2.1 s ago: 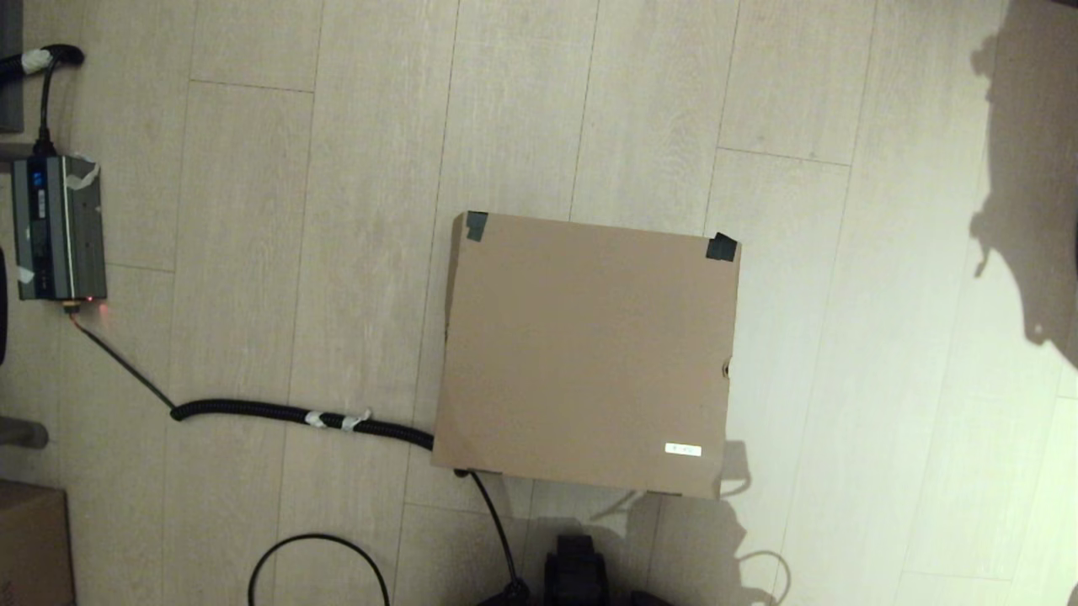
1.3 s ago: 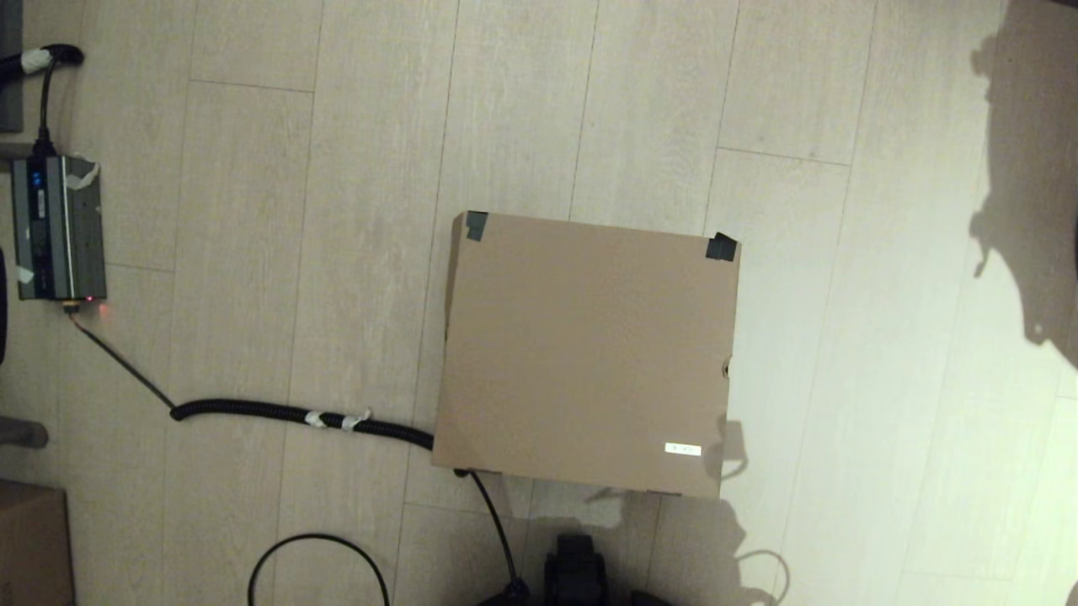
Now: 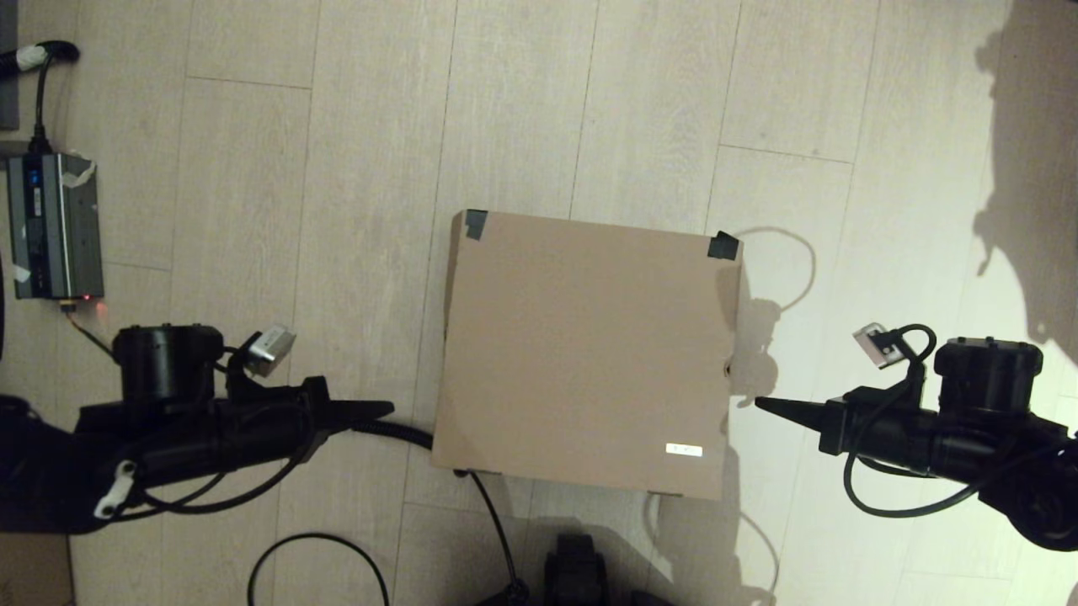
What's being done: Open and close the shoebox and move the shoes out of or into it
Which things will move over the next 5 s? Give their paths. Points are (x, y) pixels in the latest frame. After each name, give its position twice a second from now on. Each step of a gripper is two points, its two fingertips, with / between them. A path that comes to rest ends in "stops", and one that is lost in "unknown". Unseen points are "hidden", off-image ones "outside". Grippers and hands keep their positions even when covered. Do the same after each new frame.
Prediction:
brown cardboard shoebox: (588, 352) (587, 355) (587, 358) (588, 362) (598, 359) (615, 270) (619, 216) (603, 238) stops
robot's left gripper: (376, 422)/(377, 421) (396, 428)/(397, 427) (404, 435)/(405, 435) (403, 447)/(404, 446) (391, 434)/(393, 433) (417, 405)/(418, 404) (419, 337)/(420, 336) (391, 355)/(393, 354) (387, 300)/(390, 300) (403, 398)/(405, 398) (384, 429)/(386, 429)
robot's right gripper: (759, 406)/(760, 406) (735, 416)/(736, 416) (715, 428)/(715, 428) (723, 411)/(723, 411) (738, 378)/(739, 379) (753, 291)/(754, 291) (781, 216)/(782, 217) (802, 252)/(804, 252) (770, 246)/(772, 246) (679, 310)/(682, 309) (663, 348)/(666, 348)

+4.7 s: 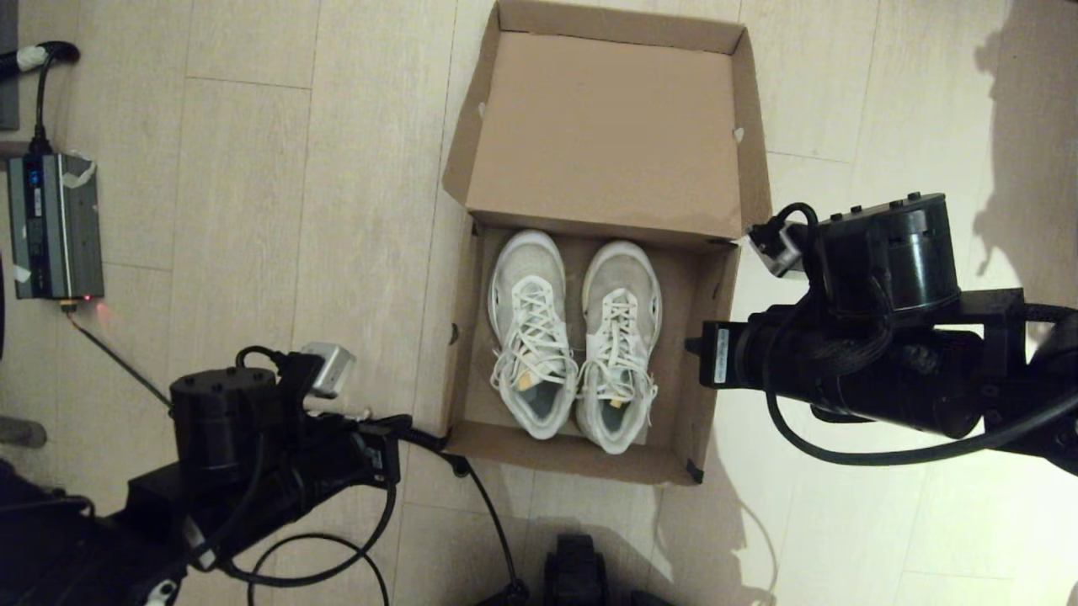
brown cardboard shoebox: (603, 239) (603, 239) (603, 239) (603, 239) (602, 240) (601, 236) (601, 228) (601, 215) stops
white sneaker: (532, 333) (532, 333) (532, 333) (532, 333) (531, 333) (531, 328) (534, 325) (536, 311) stops
white sneaker: (618, 345) (618, 345) (618, 345) (618, 345) (616, 346) (617, 340) (622, 333) (622, 318) stops
robot's left gripper: (395, 428)/(398, 429) (377, 428)/(380, 428) (379, 432)/(381, 432) (379, 416)/(382, 416) (368, 373)/(370, 374) (363, 372)/(365, 372) (361, 370)/(363, 371) (355, 372)/(358, 372) (354, 372)/(357, 373) (360, 378)/(362, 378) (367, 384)/(370, 384)
robot's right gripper: (684, 347)/(687, 347) (631, 356)/(633, 357) (592, 402)/(628, 401) (551, 464)/(616, 454) (523, 496)/(594, 480) (517, 486)/(584, 469) (546, 481)/(576, 474) (571, 427)/(574, 427) (595, 382)/(598, 382) (594, 380)/(630, 376) (557, 383)/(619, 378)

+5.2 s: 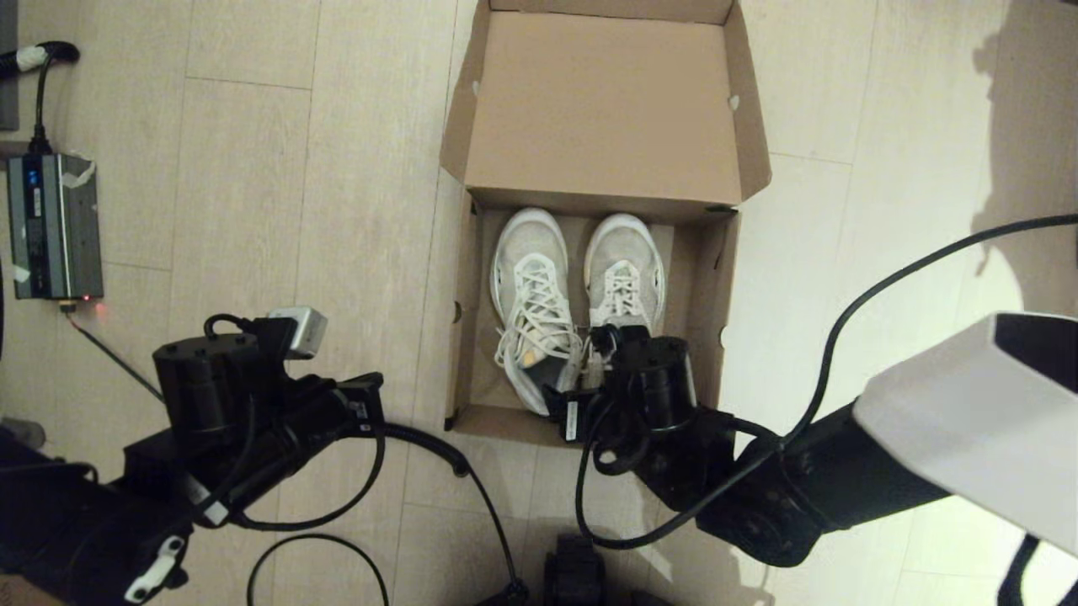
brown cardboard shoebox: (601, 215) (601, 215) (603, 213) (614, 189) (636, 160) stops
white sneaker: (536, 311) (539, 313) (542, 313) (571, 279) (612, 220) (673, 153) (837, 85) (940, 116) (993, 150) (889, 194) (877, 218)
white sneaker: (622, 318) (625, 320) (625, 320) (659, 289) (704, 239) (769, 196) (946, 132) (1032, 151) (1057, 196) (954, 216) (957, 226)
robot's left gripper: (367, 386)/(370, 386) (365, 383)/(368, 383) (348, 371)/(351, 371) (318, 349)/(321, 349) (314, 358)/(316, 359) (317, 373)/(319, 373) (306, 361)/(308, 361) (261, 364)/(264, 364) (279, 327)/(282, 327) (356, 270)/(358, 270) (277, 328)/(280, 328)
robot's right gripper: (542, 393)/(606, 387) (531, 390)/(595, 383) (554, 379)/(586, 376) (603, 336)/(627, 335) (643, 269)/(669, 273) (702, 194)/(724, 206) (905, 116)/(931, 127) (1026, 152)/(1061, 157) (1056, 197)/outside (908, 243)/(959, 249) (894, 287)/(972, 292)

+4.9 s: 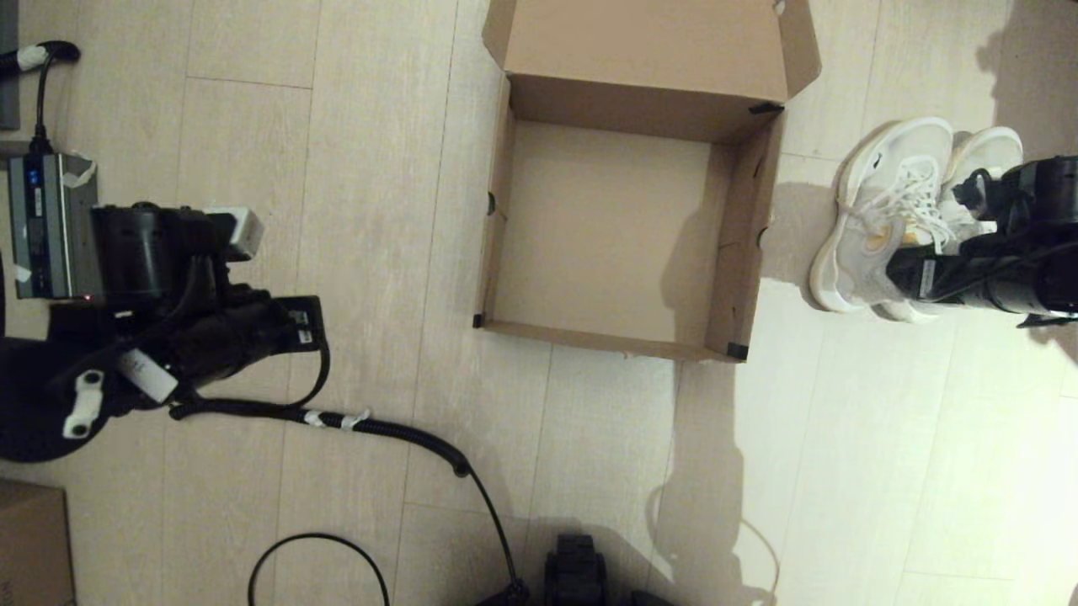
brown cardboard shoebox: (638, 153) (638, 153) (638, 153) (638, 153) (638, 153) (638, 153) (638, 153) (638, 153) (638, 155) (637, 170) (631, 187)
robot's left gripper: (292, 318)/(295, 318) (203, 389)/(207, 389) (210, 346)/(214, 346) (267, 235)/(270, 234) (125, 295)/(129, 294) (217, 278)/(220, 277) (382, 249)/(385, 248) (451, 216)/(454, 215) (536, 230)/(538, 229) (538, 315)/(540, 315) (512, 398)/(514, 398)
robot's right gripper: (893, 280)/(968, 286) (926, 317)/(1031, 320) (913, 318)/(1021, 321) (836, 282)/(930, 305) (945, 327)/(1054, 376) (916, 256)/(999, 301) (774, 246)/(819, 268) (690, 287)/(692, 288) (664, 319)/(666, 319) (657, 354)/(660, 354) (662, 427)/(664, 426)

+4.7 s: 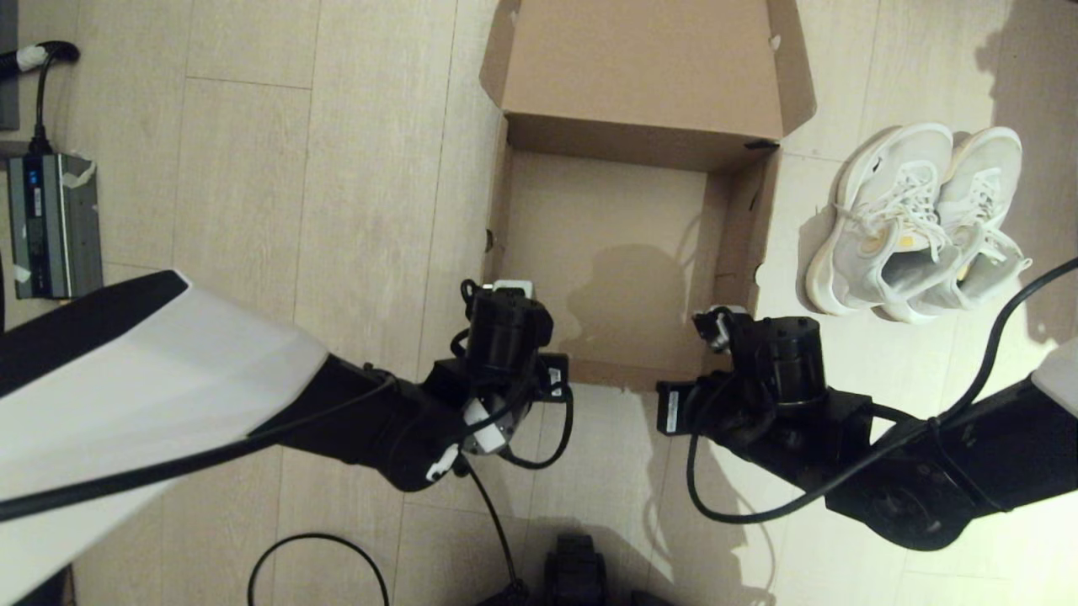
brown cardboard shoebox: (637, 177) (626, 196) (627, 204) (627, 220) (626, 229) (621, 241) (612, 263) stops
robot's left gripper: (526, 356)/(529, 356) (501, 434)/(504, 434) (529, 380)/(532, 380) (520, 427)/(522, 428) (511, 446)/(514, 447) (531, 435)/(533, 436) (506, 499)/(508, 500) (502, 376)/(505, 376) (348, 188)/(350, 188) (302, 200)/(305, 200) (276, 227)/(278, 226)
robot's right gripper: (658, 388)/(661, 388) (666, 434)/(668, 434) (662, 413)/(665, 413) (658, 467)/(660, 466) (663, 472)/(666, 471) (685, 429)/(688, 429) (690, 420)/(693, 420) (742, 313)/(745, 313) (874, 266)/(877, 267) (992, 264)/(996, 264) (959, 278)/(1018, 289)

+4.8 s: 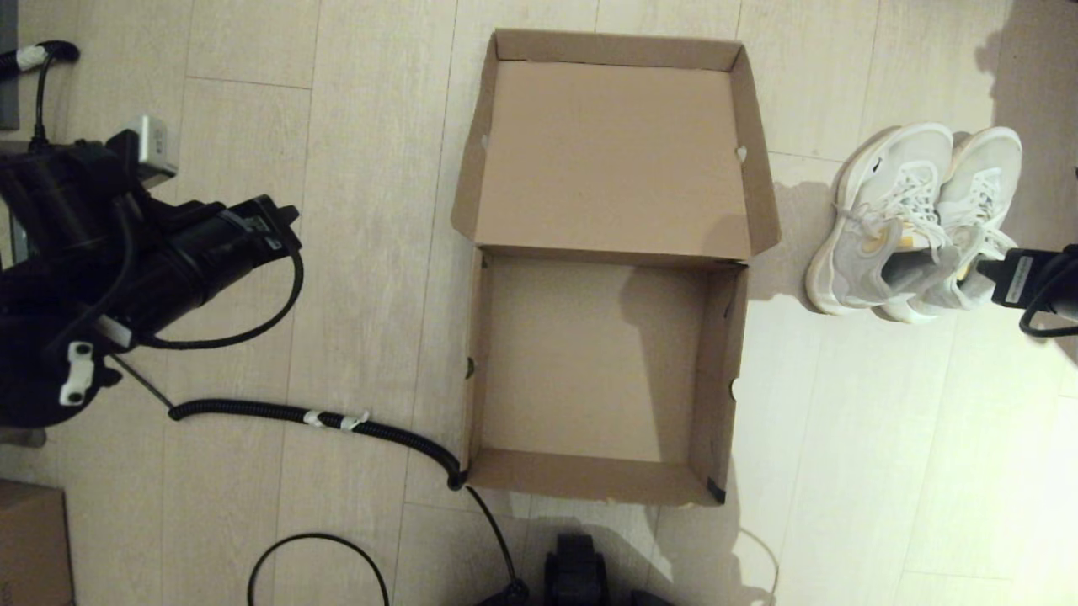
white sneaker: (876, 221) (876, 221) (876, 221) (875, 223) (877, 226) (942, 203) (949, 210) (874, 247) (777, 289) (705, 350) (647, 403)
white sneaker: (958, 227) (958, 227) (958, 227) (957, 229) (955, 234) (1007, 219) (1013, 222) (947, 242) (858, 258) (787, 305) (731, 349)
robot's left gripper: (284, 220)/(286, 220) (271, 229)/(273, 228) (277, 255)/(280, 254) (279, 267)/(281, 266) (273, 271)/(275, 271) (261, 285)/(263, 285) (248, 295)/(250, 295) (244, 291)/(246, 291) (237, 290)/(239, 290) (247, 301)/(250, 300) (250, 293)/(253, 292)
robot's right gripper: (980, 269)/(1025, 274) (935, 269)/(1002, 282) (894, 268)/(957, 278) (910, 270)/(924, 272) (911, 270)/(924, 273) (1010, 219)/(1027, 225) (1033, 238)/(1048, 245) (913, 207)/(932, 210) (826, 265)/(842, 261) (763, 426)/(776, 410) (689, 507)/(702, 488)

